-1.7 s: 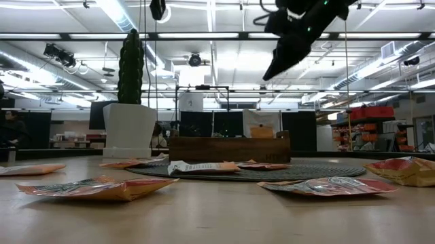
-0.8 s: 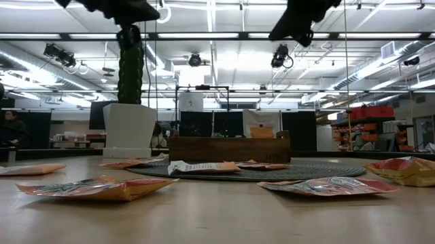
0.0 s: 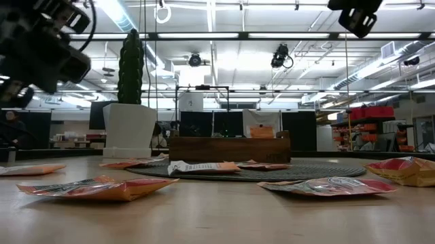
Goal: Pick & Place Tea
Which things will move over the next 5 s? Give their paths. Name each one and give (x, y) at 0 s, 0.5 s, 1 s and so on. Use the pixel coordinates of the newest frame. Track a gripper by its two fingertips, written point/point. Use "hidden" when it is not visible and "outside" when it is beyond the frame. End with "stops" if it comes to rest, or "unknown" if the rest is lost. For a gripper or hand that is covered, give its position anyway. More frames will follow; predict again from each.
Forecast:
white and orange Tazo tea packet: (29, 169) (29, 169) (29, 169) (31, 169) (44, 169) (82, 139) (124, 102) (167, 61) (207, 22) (224, 13) (230, 21)
robot's left gripper: (46, 95)/(48, 92) outside/(12, 100) outside outside outside (13, 148)/(13, 148) (81, 91)/(81, 91) (136, 47)/(136, 47) (176, 15)/(176, 15) (195, 5)/(195, 5) (198, 17)/(198, 17)
robot's right gripper: (332, 6)/(332, 6) (334, 12)/(334, 12) (334, 19)/(334, 19) (334, 19)/(334, 19) (335, 20)/(335, 20) (334, 20)/(334, 20) (322, 14)/(322, 14) (308, 9)/(308, 12) outside/(285, 8) outside/(260, 7) outside/(232, 10)

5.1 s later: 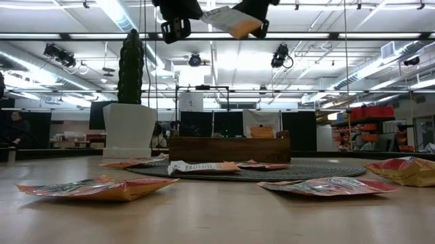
white and orange Tazo tea packet: (231, 22) (232, 24) (233, 21) (242, 32) (252, 40) (263, 49) (267, 73) (265, 93) (262, 105) (259, 120) (261, 130)
robot's left gripper: (198, 17)/(198, 17) (199, 20)/(199, 20) (201, 19)/(201, 19) (212, 17)/(212, 10) (226, 5)/outside (223, 9)/outside (180, 26)/(181, 17) (171, 26)/(171, 18) (168, 19)/(168, 13) stops
robot's right gripper: outside/(230, 13) (230, 2)/(229, 21) (229, 3)/(228, 13) (241, 20)/(241, 21) (250, 22)/(250, 22) (268, 36)/(268, 36) (272, 58)/(272, 58) (265, 77)/(265, 77) (269, 89)/(269, 89) (261, 107)/(261, 107) (261, 117)/(261, 118)

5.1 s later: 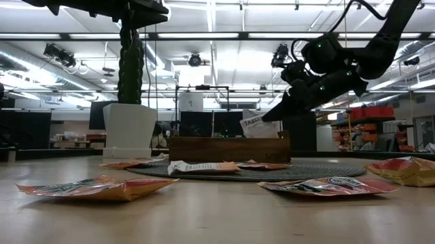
robot's right gripper: (262, 119)/(262, 120) (264, 119)/(265, 120) (268, 88)/(268, 90) (265, 92)/(265, 94) (260, 109)/(260, 111) (261, 111)/(260, 113) (263, 116)/(262, 118) (263, 115)/(263, 115) (264, 117)/(264, 117) (269, 118)/(269, 118) (261, 113)/(261, 113)

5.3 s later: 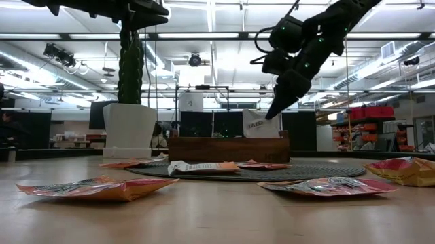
robot's left gripper: (169, 21)/(169, 14) (169, 21)/(169, 15) (169, 20)/(170, 14) (163, 31)/(163, 23) (160, 29)/(159, 21) (162, 83)/(167, 72) (169, 136)/(184, 113) (163, 165)/(180, 145) (170, 157)/(186, 136) (165, 163)/(182, 141) (166, 162)/(183, 138)
robot's right gripper: (267, 119)/(267, 119) (272, 118)/(272, 118) (272, 104)/(273, 106) (279, 64)/(279, 73) (291, 39)/(291, 39) (353, 2)/(353, 2) outside (410, 4)/(410, 4) (410, 7)/(410, 7) (408, 9)/(408, 9) (404, 10)/(404, 10)

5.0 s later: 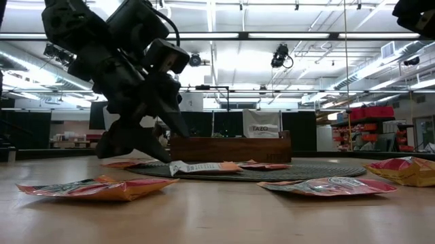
white and orange Tazo tea packet: (205, 167) (205, 167) (205, 167) (213, 168) (218, 167) (228, 160) (241, 141) (245, 118) (273, 74) (276, 66) (279, 58)
red and orange tea packet: (133, 163) (133, 163) (133, 163) (134, 164) (136, 164) (141, 164) stops
robot's left gripper: (167, 162)/(183, 138) (168, 164)/(184, 143) (166, 165)/(183, 145) (173, 172)/(190, 150) (180, 165)/(189, 152) (199, 144)/(199, 143) (218, 112)/(218, 112) (231, 79)/(231, 79) (250, 41)/(250, 41) (266, 16)/(266, 16) (264, 22)/(264, 22)
robot's right gripper: (404, 10)/(404, 10) (404, 10)/(404, 10) (404, 14)/(404, 14) (404, 19)/(404, 19) (404, 22)/(404, 22) (404, 23)/(404, 23) (372, 32)/(370, 36) (318, 39)/(309, 55) (293, 54)/(281, 70) (283, 37)/(268, 57) (286, 40)/(285, 42)

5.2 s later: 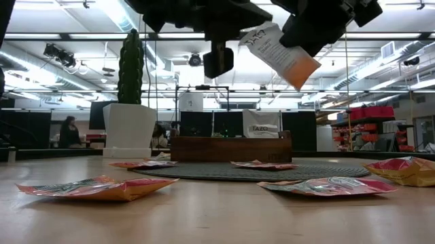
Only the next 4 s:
white and orange Tazo tea packet: (281, 55) (287, 20) hidden hidden hidden hidden hidden hidden (246, 20)
robot's left gripper: (267, 19)/(268, 16) outside outside outside outside outside outside outside (235, 21)/(235, 21)
robot's right gripper: (285, 44)/(284, 44) (291, 14)/(291, 14) outside outside outside outside outside outside outside

